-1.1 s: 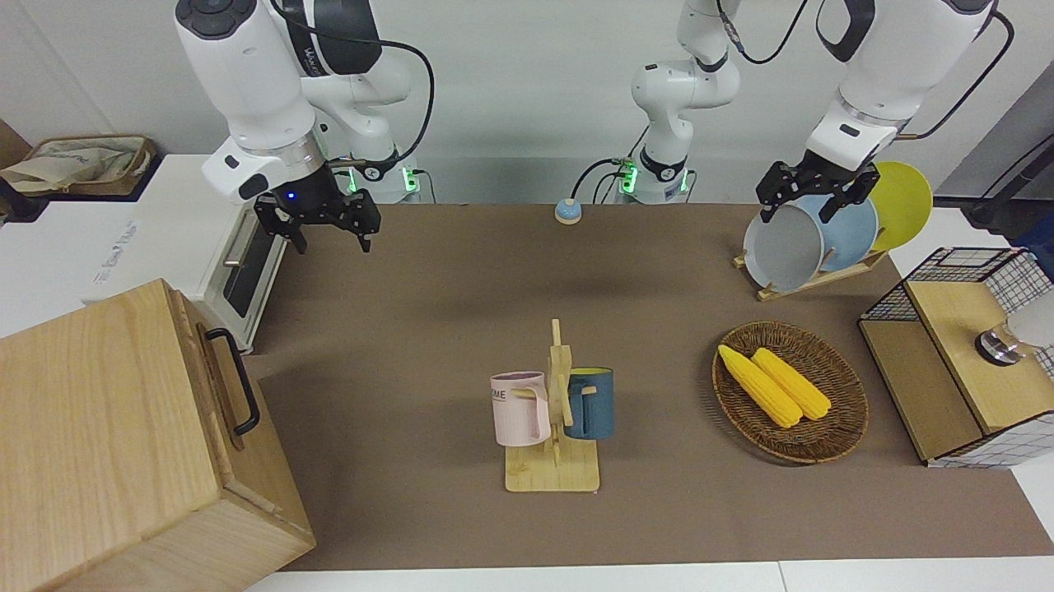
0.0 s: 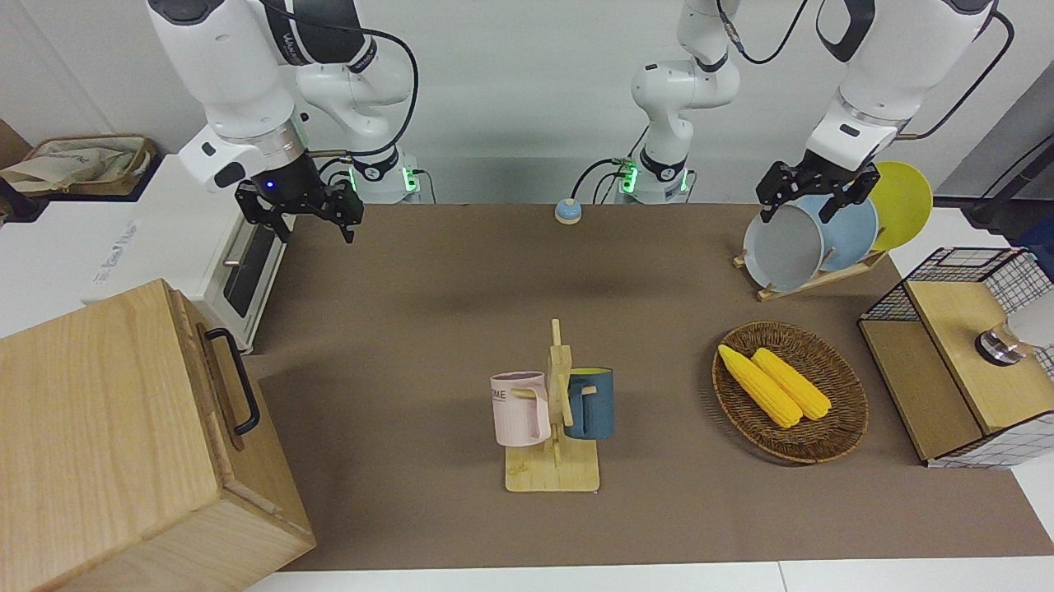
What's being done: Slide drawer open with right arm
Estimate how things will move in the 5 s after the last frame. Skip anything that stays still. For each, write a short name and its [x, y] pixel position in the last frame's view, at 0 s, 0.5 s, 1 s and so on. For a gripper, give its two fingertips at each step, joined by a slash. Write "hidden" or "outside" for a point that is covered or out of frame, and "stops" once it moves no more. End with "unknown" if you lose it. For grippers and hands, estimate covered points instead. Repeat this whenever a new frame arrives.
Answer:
wooden drawer with black handle: [151, 429] [151, 429] [151, 429] [151, 429] [151, 429] [151, 429] [151, 429] [151, 429] [151, 429] [170, 421] [194, 411]
robot's right gripper: [290, 239]/[349, 239] [268, 236]/[332, 242] [285, 239]/[348, 249] [280, 268]/[336, 283] [258, 321]/[303, 335] [236, 350]/[275, 366] [221, 354]/[258, 372] [217, 363]/[253, 384] [224, 367]/[237, 376] [233, 369]/[239, 374] [270, 352]/[275, 357]

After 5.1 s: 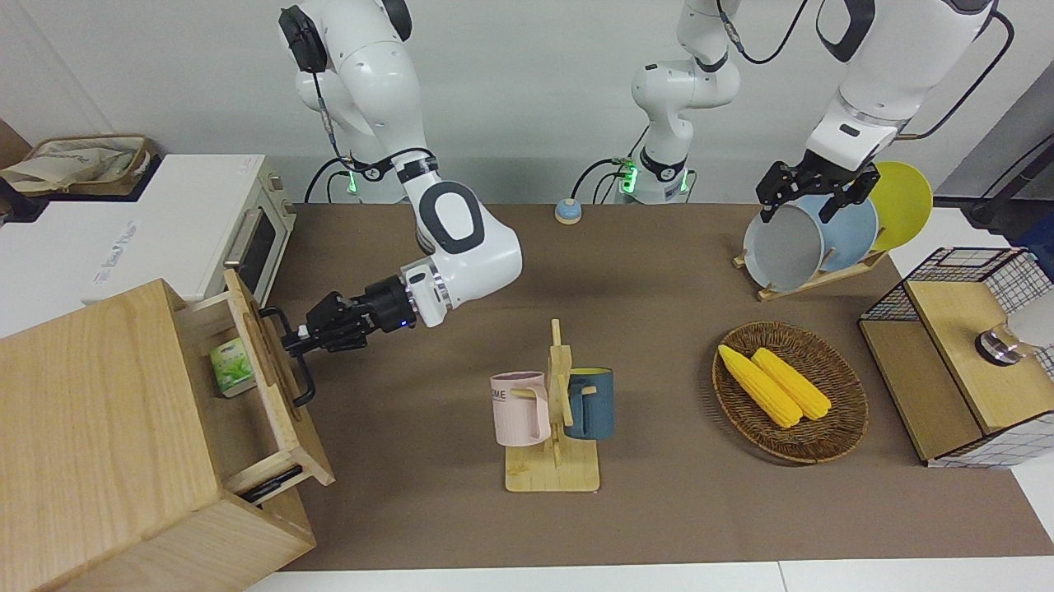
wooden drawer with black handle: [201, 408] [243, 391] [286, 374] [304, 366] stops
small green packet: [234, 367] [281, 345] [329, 323] [349, 315] stops
robot's right gripper: [285, 345]/[290, 350] [353, 314]/[356, 320] [388, 296]/[390, 301] [401, 289]/[403, 295] [396, 277]/[402, 296] [402, 261]/[413, 294] [426, 247]/[447, 278] [430, 221]/[467, 248] [385, 208]/[441, 225] [336, 204]/[398, 210] [295, 232]/[357, 231]

